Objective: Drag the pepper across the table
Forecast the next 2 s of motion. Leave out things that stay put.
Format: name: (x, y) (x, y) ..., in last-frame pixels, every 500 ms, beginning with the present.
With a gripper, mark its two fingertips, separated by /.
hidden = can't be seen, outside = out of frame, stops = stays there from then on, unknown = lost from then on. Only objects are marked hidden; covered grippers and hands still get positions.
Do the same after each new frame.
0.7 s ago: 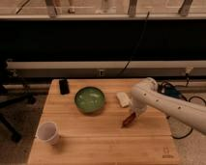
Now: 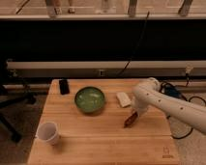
dried red pepper: (131, 120) (133, 119) (135, 119) (136, 119) (137, 119)
robot's right gripper: (135, 116)/(134, 115) (137, 116)/(136, 115) (138, 116)/(137, 115) (139, 116)/(138, 115) (140, 116)/(139, 115)

